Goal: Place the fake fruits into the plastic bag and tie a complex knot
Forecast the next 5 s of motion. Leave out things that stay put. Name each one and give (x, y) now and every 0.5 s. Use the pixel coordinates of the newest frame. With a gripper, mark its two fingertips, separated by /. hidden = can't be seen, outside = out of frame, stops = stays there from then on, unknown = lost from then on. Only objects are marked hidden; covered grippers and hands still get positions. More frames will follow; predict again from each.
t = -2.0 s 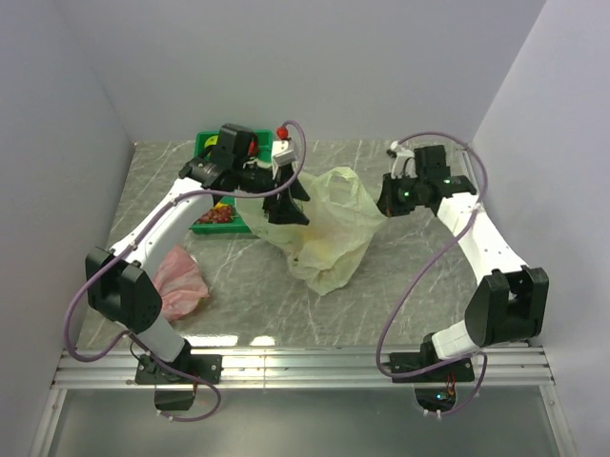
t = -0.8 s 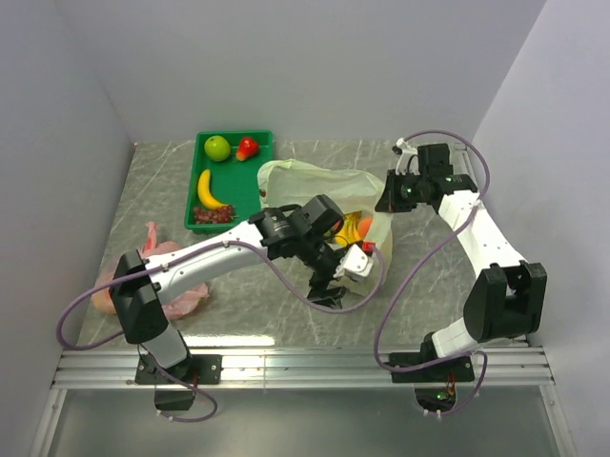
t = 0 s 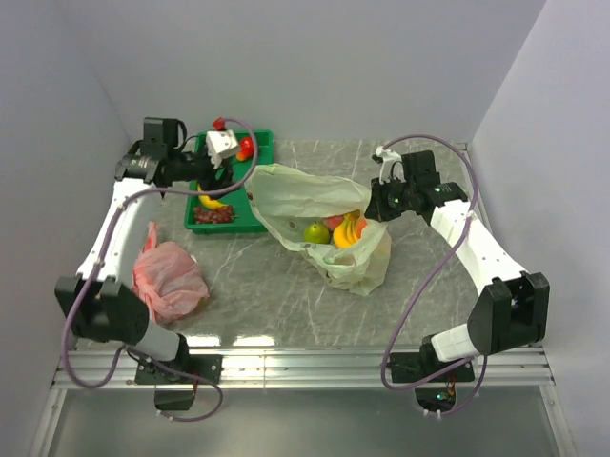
red grape bunch: (214, 214) (215, 214) (216, 214) (219, 212) (224, 193) (242, 174) (306, 185) (303, 219) (301, 242) hidden hidden
green pear: (316, 233) (316, 233) (316, 233) (316, 233) (316, 233) (316, 233) (316, 233) (312, 231) (310, 229) hidden (301, 231)
robot's left gripper: (233, 166)/(242, 187) (218, 194)/(224, 211) (209, 206)/(214, 224) (212, 209)/(216, 222) (214, 203)/(214, 203) (230, 170)/(230, 170) (314, 184)/(314, 185) (328, 196)/(326, 223) (322, 221)/(311, 252) (348, 235)/(326, 270) (354, 256)/(354, 256)
robot's right gripper: (366, 215)/(366, 215) (367, 217)/(367, 217) (368, 217)/(368, 217) (369, 216)/(369, 216) (369, 216)/(369, 216) (367, 215)/(367, 215) (366, 216)/(366, 216) (364, 214)/(364, 214) (361, 215)/(361, 215) (357, 216)/(357, 216) (347, 209)/(347, 209)

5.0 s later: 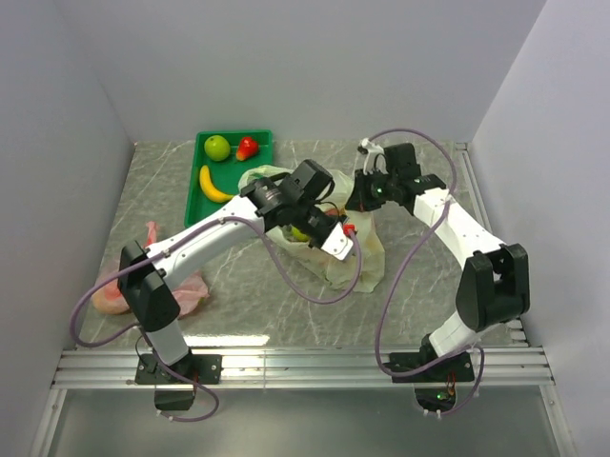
green pear: (301, 231) (299, 234) (297, 235) hidden hidden hidden (310, 240) (311, 241) (311, 241) hidden hidden
pinkish red peach: (331, 215) (321, 219) (314, 220) (314, 217) (315, 217) (317, 221) (319, 225) (319, 226) (319, 226) hidden hidden
robot's left gripper: (356, 255)/(356, 255) (373, 223)/(373, 223) (374, 202)/(374, 202) (382, 194)/(382, 194) (381, 173)/(382, 182) (271, 145)/(284, 171) (253, 214)/(266, 231) (249, 218)/(264, 229) (258, 231)/(258, 232) (241, 173)/(241, 173) (237, 179)/(241, 182)
robot's right gripper: (345, 207)/(345, 207) (362, 169)/(384, 164) (380, 208)/(401, 190) (346, 214)/(362, 186) (349, 200)/(349, 200) (364, 204)/(364, 204) (364, 205)/(364, 205) (364, 206)/(364, 206) (365, 207)/(365, 207) (385, 196)/(385, 196) (389, 209)/(389, 209)

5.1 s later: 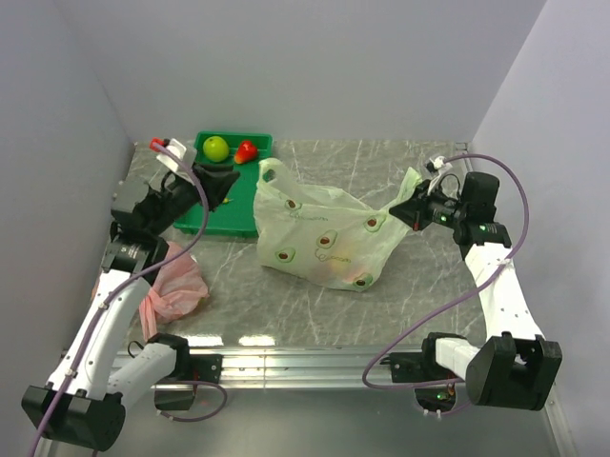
pale green plastic bag: (326, 232) (326, 236) (324, 238) (324, 239) (325, 232) (337, 235) (341, 236) (337, 235) (336, 242) (337, 251) (337, 260)
robot's left gripper: (232, 167)/(239, 171) (240, 152)/(259, 189) (265, 163)/(269, 201) (286, 176)/(283, 214) (293, 181)/(293, 181) (278, 171)/(278, 171) (269, 234)/(269, 234) (268, 242)/(268, 242) (270, 249)/(270, 249) (268, 260)/(268, 260) (268, 246)/(268, 246)
robot's right gripper: (390, 209)/(390, 209) (385, 215)/(385, 215) (383, 220)/(383, 220) (383, 219)/(383, 219) (383, 217)/(383, 217) (404, 178)/(404, 178) (385, 230)/(385, 230) (382, 234)/(382, 234) (379, 235)/(379, 235) (377, 244)/(377, 244) (381, 249)/(381, 249)

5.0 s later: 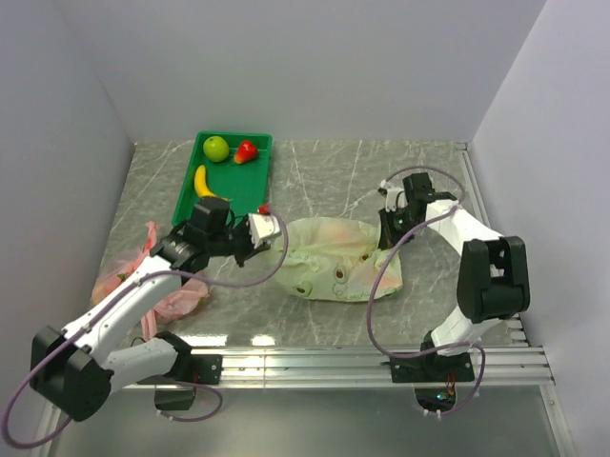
robot's left gripper: (268, 246)/(268, 246) (243, 190)/(257, 211) (326, 188)/(331, 222) (330, 243)/(330, 245) (327, 260)/(327, 260) (328, 262)/(328, 262) (329, 262)/(329, 262) (332, 268)/(332, 269) (289, 185)/(299, 217) (253, 234)/(271, 249) (271, 244)/(271, 244)
robot's right gripper: (381, 249)/(381, 249) (391, 213)/(391, 213) (386, 217)/(386, 217) (383, 216)/(383, 216) (361, 208)/(366, 209) (374, 239)/(389, 233) (359, 228)/(359, 228) (341, 234)/(341, 234) (347, 238)/(347, 238) (345, 235)/(345, 235) (341, 237)/(349, 234)

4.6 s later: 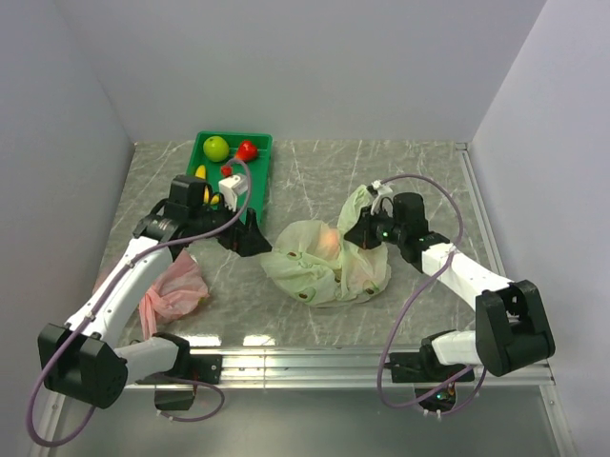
robot's left gripper: (252, 235)/(271, 247) (272, 238)/(272, 238) (276, 227)/(276, 227) (278, 222)/(278, 222) (278, 222)/(278, 222) (279, 215)/(279, 215) (300, 201)/(300, 201) (280, 166)/(297, 180) (280, 220)/(303, 229) (299, 228)/(303, 229) (303, 233)/(303, 233)
robot's right gripper: (345, 235)/(345, 235) (340, 236)/(351, 231) (334, 243)/(345, 227) (333, 244)/(344, 231) (343, 236)/(349, 222) (312, 251)/(316, 243) (310, 258)/(310, 258) (313, 262)/(313, 262) (313, 259)/(313, 259) (313, 256)/(313, 256) (315, 258)/(319, 246)

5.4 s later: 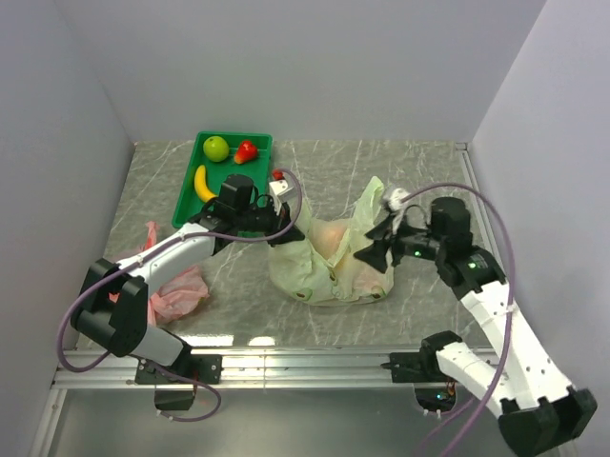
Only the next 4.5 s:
pale green plastic bag: (333, 255) (333, 255) (331, 263) (331, 268) (330, 267) (329, 263) (329, 262) (329, 263) stops
robot's left gripper: (304, 237)/(304, 237) (306, 236)/(306, 236) (321, 248)/(321, 248) (327, 251)/(326, 254) (313, 239)/(309, 256) (304, 233)/(299, 259) (287, 228)/(288, 255) (306, 243)/(306, 245) (324, 245)/(324, 245) (323, 236)/(323, 236)
robot's right gripper: (353, 254)/(364, 236) (362, 235)/(376, 225) (335, 237)/(335, 237) (334, 251)/(335, 249) (335, 249)/(335, 249) (336, 244)/(336, 244) (337, 243)/(337, 243) (334, 241)/(334, 241) (336, 257)/(336, 252) (340, 269)/(339, 251)

